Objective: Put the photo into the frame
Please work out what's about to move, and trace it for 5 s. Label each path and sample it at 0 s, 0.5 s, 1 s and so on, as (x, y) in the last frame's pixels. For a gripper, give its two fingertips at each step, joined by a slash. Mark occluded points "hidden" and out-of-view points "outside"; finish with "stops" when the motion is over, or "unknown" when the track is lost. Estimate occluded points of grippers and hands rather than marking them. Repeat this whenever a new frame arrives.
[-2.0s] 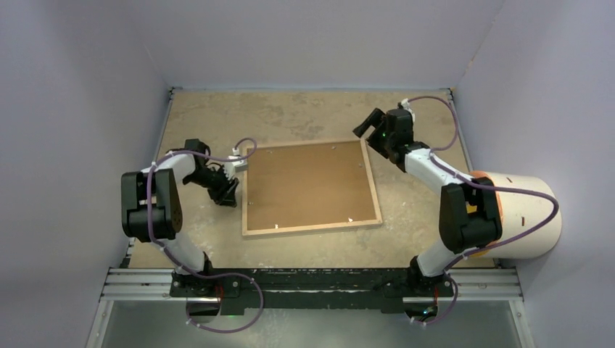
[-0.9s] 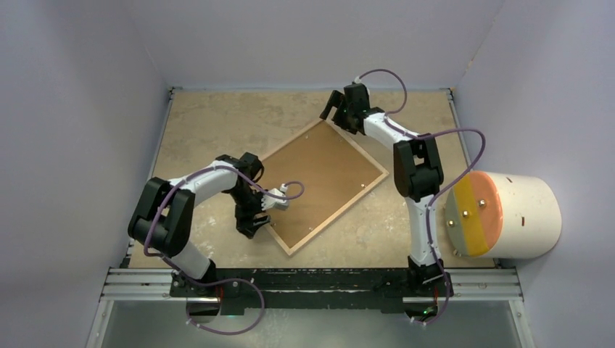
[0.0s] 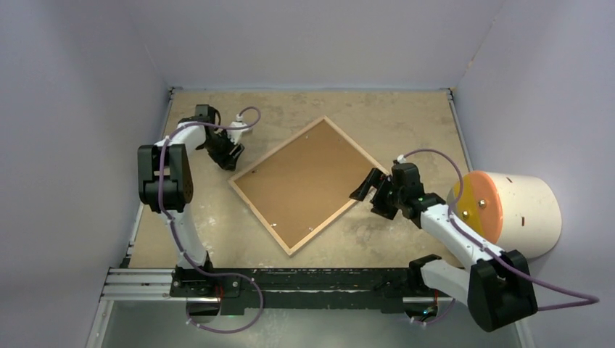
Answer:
robot's left gripper: (227, 160)/(235, 169) (233, 180)/(239, 191) (243, 203)/(246, 215) (250, 200)/(252, 205) (251, 200)/(253, 204) (251, 201)/(253, 204) (251, 201)/(253, 204) (250, 201)/(252, 204) (247, 177)/(252, 182) (254, 175)/(257, 178) (255, 176)/(257, 178)
robot's right gripper: (351, 196)/(371, 209) (341, 180)/(359, 193) (340, 149)/(359, 160) (290, 186)/(305, 191) (260, 209)/(273, 213) (252, 206)/(262, 210) (251, 206)/(259, 209) (250, 205)/(258, 208) (278, 162)/(289, 168) (271, 152)/(281, 156) (266, 146)/(275, 149)

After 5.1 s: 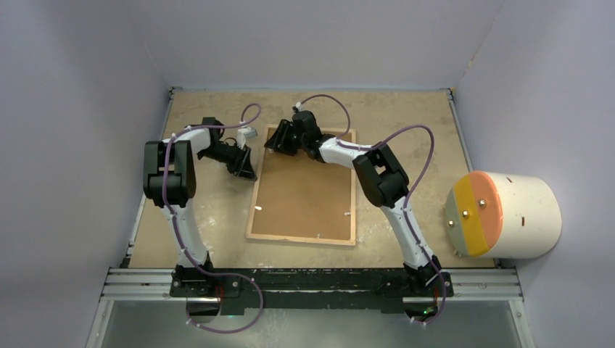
robot's left gripper: (255, 176)/(257, 178) (255, 176)/(257, 178) (255, 176)/(257, 178) (255, 176)/(257, 178) (247, 182)/(250, 185) (247, 198)/(250, 203) (253, 201)/(255, 207) (257, 218)/(258, 226) (216, 172)/(222, 180) stops
robot's right gripper: (266, 146)/(275, 149) (264, 147)/(272, 151) (260, 149)/(268, 153) (259, 148)/(267, 151) (269, 141)/(282, 147) (356, 141)/(372, 155) (340, 142)/(354, 154) (306, 134)/(324, 143) (285, 141)/(302, 148) (243, 174)/(258, 178) (236, 180)/(250, 185)

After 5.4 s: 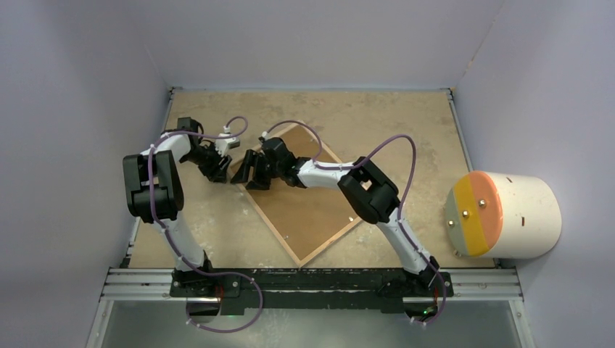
robot's left gripper: (221, 173)/(227, 181) (216, 160)/(222, 168) (222, 147)/(230, 153) (232, 152)/(239, 158) (232, 171)/(236, 178) (240, 203)/(242, 210) (242, 201)/(244, 204) stops
robot's right gripper: (232, 183)/(246, 188) (263, 176)/(280, 183) (325, 210)/(343, 220) (335, 223)/(353, 234) (351, 180)/(367, 194) (355, 145)/(370, 157) (270, 185)/(285, 190) (247, 198)/(260, 201) (244, 196)/(257, 198) (242, 194)/(254, 196) (239, 195)/(251, 197)

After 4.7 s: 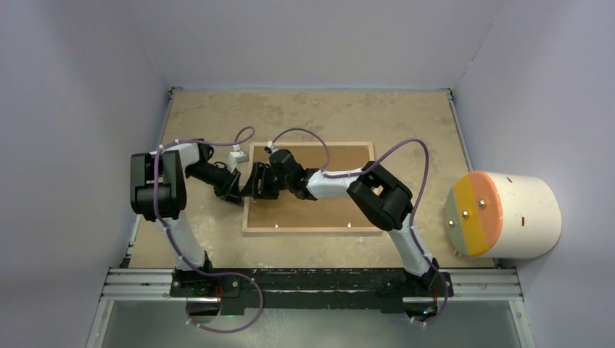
picture frame with photo: (311, 186) (311, 186) (311, 186) (311, 186) (311, 186) (311, 186) (311, 187) (326, 193) (323, 189) (320, 185) (320, 185)
robot's left gripper: (242, 202)/(244, 204) (242, 202)/(244, 203) (238, 198)/(242, 202) (219, 178)/(230, 191) (201, 164)/(218, 180) (207, 167)/(223, 184) (213, 165)/(227, 183) (225, 172)/(231, 199) (235, 176)/(235, 206) (253, 174)/(248, 192) (253, 177)/(247, 195)
robot's right gripper: (242, 194)/(254, 197) (239, 196)/(251, 198) (249, 184)/(265, 183) (291, 220)/(304, 206) (294, 241)/(303, 224) (296, 237)/(303, 221) (298, 231)/(299, 228) (293, 225)/(293, 225) (283, 208)/(283, 208) (279, 202)/(280, 202) (279, 201)/(279, 201)

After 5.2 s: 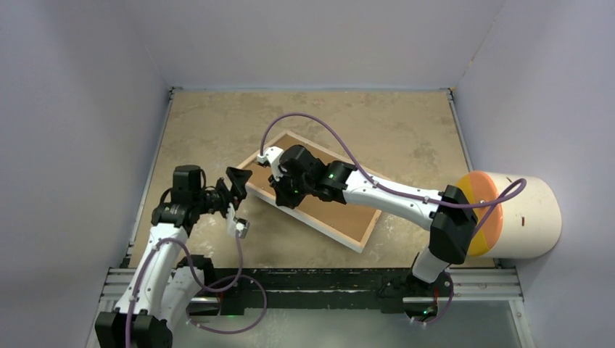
picture frame with photo: (320, 185) (319, 184) (318, 181) (318, 180) (317, 180) (314, 169) (311, 156) (308, 147) (311, 165) (311, 175) (311, 182)
robot's left gripper: (252, 173)/(245, 193) (254, 177)/(245, 198) (253, 171)/(251, 177) (253, 170)/(252, 177) (254, 170)/(252, 177) (253, 153)/(251, 177) (183, 79)/(210, 106) (192, 95)/(218, 120) (201, 122)/(222, 143) (205, 144)/(224, 162) (207, 149)/(226, 167)
robot's right gripper: (279, 201)/(279, 200) (278, 199)/(279, 199) (278, 195)/(278, 195) (274, 201)/(291, 177) (293, 215)/(302, 193) (297, 192)/(301, 186) (263, 157)/(268, 152) (325, 108)/(330, 107) (350, 149)/(354, 151) (350, 168)/(354, 171) (349, 177)/(362, 184)

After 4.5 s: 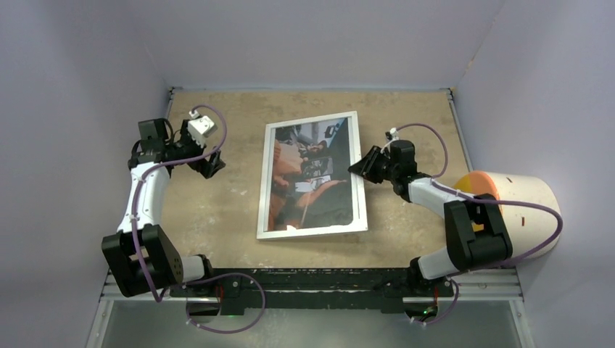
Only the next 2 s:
robot's left gripper: (205, 145)/(225, 163) (207, 150)/(226, 168) (206, 164)/(229, 174) (214, 165)/(238, 174) (215, 172)/(240, 180)
robot's right gripper: (350, 169)/(355, 172) (349, 177)/(362, 184) (375, 158)/(398, 170) (413, 173)/(438, 187) (410, 163)/(435, 176)

